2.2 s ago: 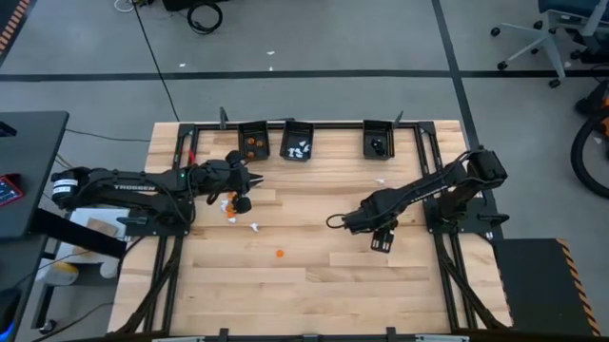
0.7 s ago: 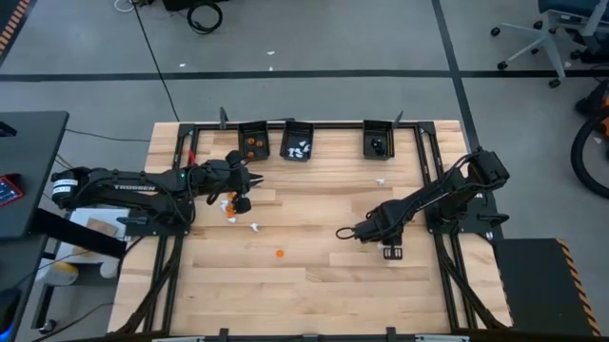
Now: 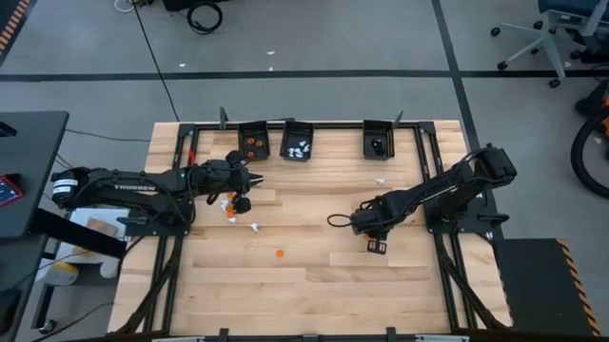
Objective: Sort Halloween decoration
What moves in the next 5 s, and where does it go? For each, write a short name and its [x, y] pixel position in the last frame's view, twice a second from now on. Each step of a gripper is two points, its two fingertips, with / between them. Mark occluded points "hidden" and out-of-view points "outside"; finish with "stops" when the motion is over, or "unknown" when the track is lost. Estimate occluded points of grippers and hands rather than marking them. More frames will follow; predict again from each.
robot's right gripper: [374, 233]/[375, 227] [362, 226]/[363, 220] [369, 237]/[371, 229] [368, 238]/[370, 226] [368, 234]/[370, 227] [365, 234]/[366, 229] [353, 224]/[354, 219] [327, 202]/[328, 197] [300, 166]/[302, 162] [293, 150]/[295, 145] [288, 159]/[290, 152]

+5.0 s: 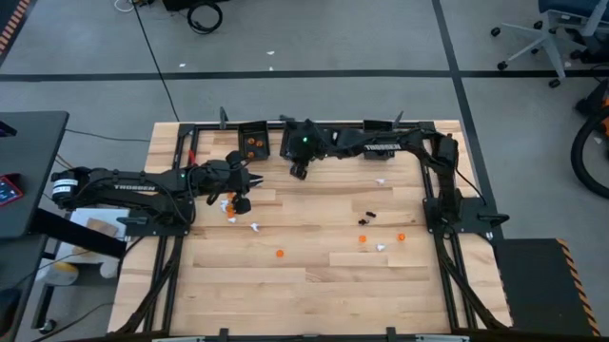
orange pumpkin decoration: [280, 254] [280, 254] [280, 254] [280, 254] [281, 255] [278, 241] [272, 218] [265, 195] hidden hidden hidden
robot's left gripper: [262, 179]/[262, 180] [262, 178]/[263, 180] [263, 177]/[264, 179] [263, 177]/[264, 179] [263, 177]/[264, 178] [263, 177]/[264, 178] [264, 174]/[264, 176] [262, 175]/[263, 176] [245, 155]/[246, 157] [242, 151]/[243, 153] [242, 147]/[243, 149]
robot's right gripper: [288, 159]/[290, 152] [276, 213]/[275, 205] [274, 244]/[272, 231] [273, 263]/[268, 249] [279, 263]/[274, 254] [279, 258]/[276, 252] [274, 236]/[272, 229] [263, 204]/[262, 197] [250, 173]/[251, 167] [244, 150]/[246, 144] [242, 136]/[245, 130]

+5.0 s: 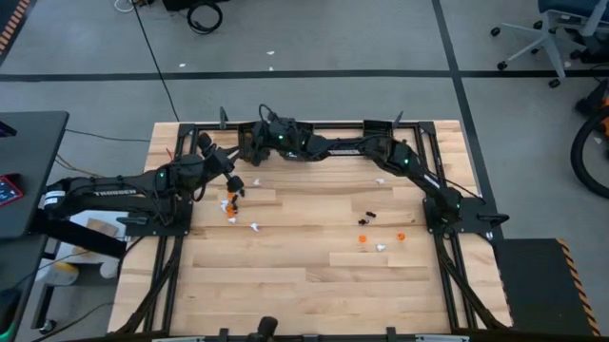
robot's left gripper: [242, 147]/[243, 149] [242, 149]/[243, 150] [242, 149]/[243, 150] [242, 151]/[243, 152] [253, 184]/[254, 185] [263, 208]/[263, 210] [271, 218]/[271, 219] [280, 215]/[278, 224] [276, 217]/[274, 225] stops
robot's right gripper: [242, 136]/[245, 130] [251, 142]/[255, 138] [251, 146]/[255, 142] [248, 151]/[252, 144] [274, 185]/[276, 175] [292, 194]/[294, 184] [314, 203]/[316, 193] [327, 206]/[329, 195] [331, 207]/[333, 198] [345, 206]/[348, 197] [345, 206]/[347, 196]

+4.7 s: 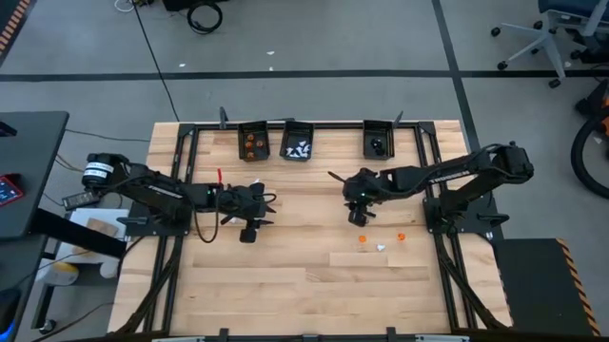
black bat decoration: [371, 215] [371, 215] [371, 215] hidden hidden hidden hidden hidden hidden hidden [377, 148]
robot's right gripper: [345, 205]/[347, 196] [347, 207]/[350, 199] [359, 216]/[363, 208] [375, 231]/[379, 223] [374, 222]/[378, 213] [369, 217]/[372, 209] [369, 214]/[370, 212] [360, 198]/[361, 196] [370, 149]/[372, 148] [371, 148]/[375, 146] [355, 170]/[359, 164]

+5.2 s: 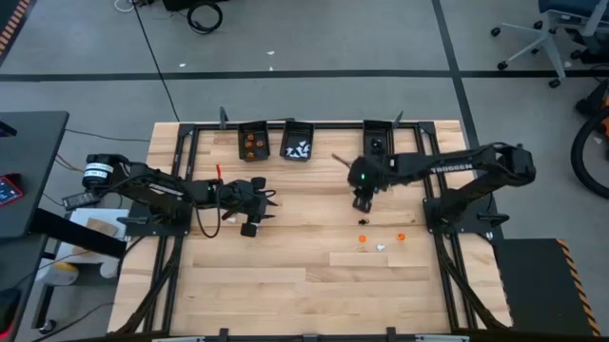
robot's right gripper: [354, 192]/[356, 185] [360, 225]/[362, 217] [361, 225]/[363, 217] [363, 224]/[365, 216] [363, 227]/[365, 219] [363, 225]/[364, 221] [361, 222]/[362, 219] [372, 179]/[373, 176] [377, 146]/[379, 144] [374, 152]/[380, 146] [374, 157]/[382, 152]

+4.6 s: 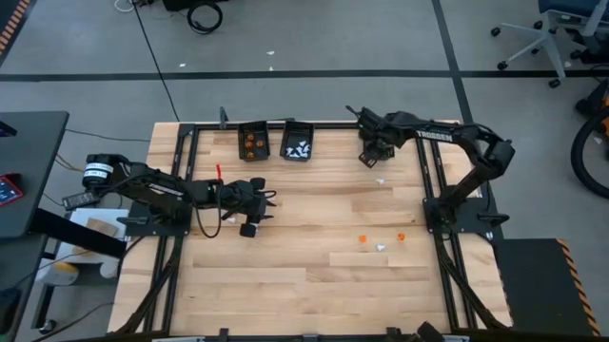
white ghost decoration: [381, 181] [381, 181] [381, 181] [381, 181] [381, 181] [378, 179] [362, 166] [347, 153] [341, 147] hidden hidden
robot's right gripper: [374, 152]/[380, 145] [373, 165]/[382, 161] [371, 184]/[380, 179] [373, 186]/[386, 177] [378, 184]/[389, 176] [374, 184]/[385, 177] [367, 187]/[372, 182] [355, 192]/[357, 190] [326, 173]/[328, 170] [334, 148]/[340, 143] [336, 150]/[342, 145]

